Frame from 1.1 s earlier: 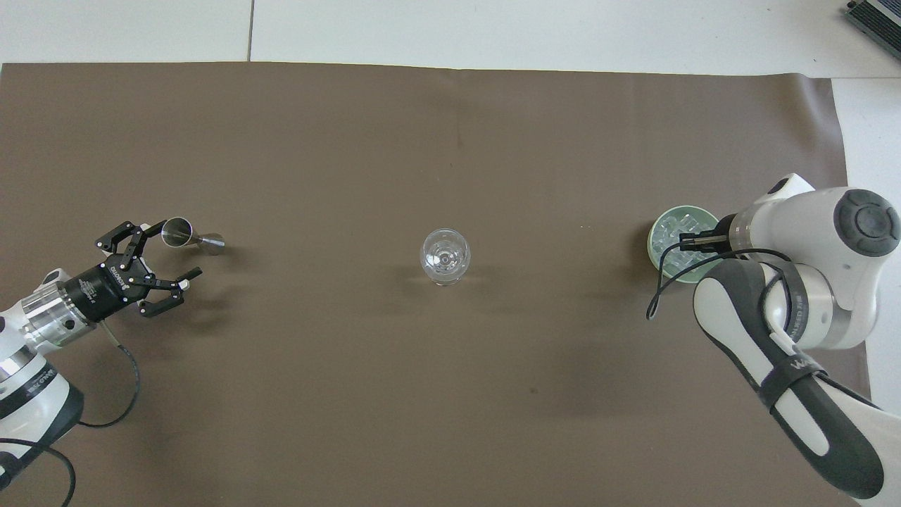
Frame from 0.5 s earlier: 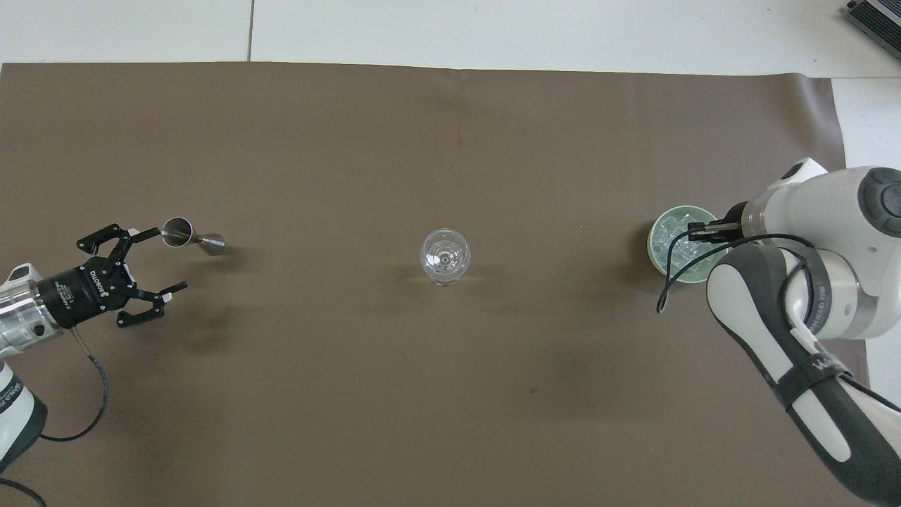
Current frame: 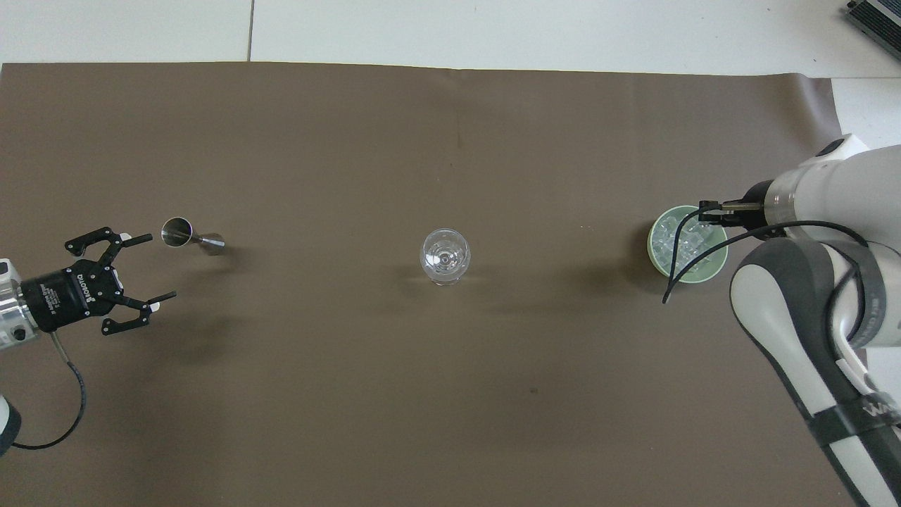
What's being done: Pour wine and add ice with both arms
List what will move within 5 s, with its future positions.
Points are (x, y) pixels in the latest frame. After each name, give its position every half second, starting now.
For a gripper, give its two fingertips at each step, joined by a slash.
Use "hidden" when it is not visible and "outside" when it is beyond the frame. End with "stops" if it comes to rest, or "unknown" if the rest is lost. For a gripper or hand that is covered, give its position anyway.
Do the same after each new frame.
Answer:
robot's left gripper: (150, 237)/(173, 289) (120, 231)/(138, 289) (112, 203)/(108, 268) (88, 181)/(54, 243) (39, 155)/outside (41, 199)/outside (44, 237)/outside (58, 253)/outside (61, 263)/outside stops
robot's right gripper: (715, 217)/(701, 216) (688, 205)/(673, 203) (599, 212)/(585, 208) (530, 217)/(516, 211) (457, 233)/(444, 226) (449, 240)/(436, 233) (447, 230)/(435, 223) (448, 232)/(435, 225) (462, 240)/(423, 218) (487, 226)/(433, 198) (580, 203)/(522, 178)

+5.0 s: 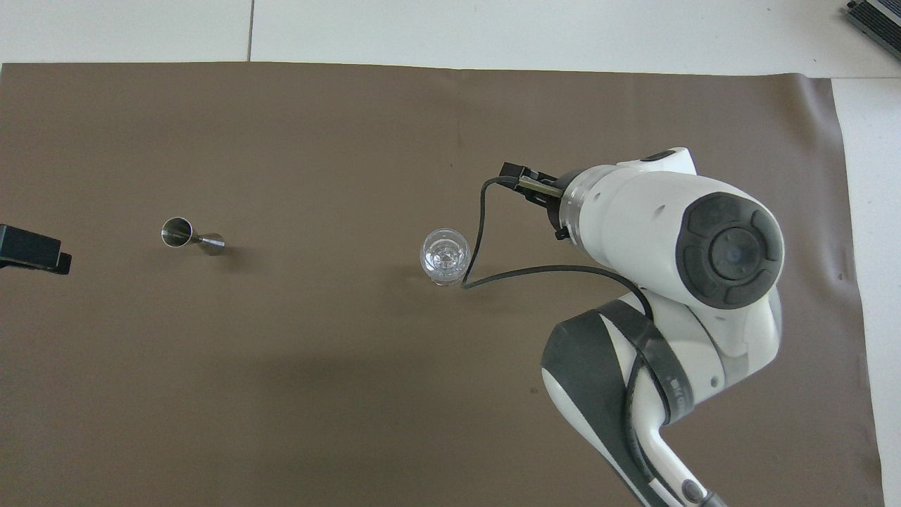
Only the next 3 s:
robot's right gripper: (573, 203)/(515, 177) (667, 208)/(602, 187) (756, 224)/(684, 207) (809, 232)/(734, 216) (837, 233)/(759, 217) (839, 235)/(761, 219) (850, 244)/(773, 230)

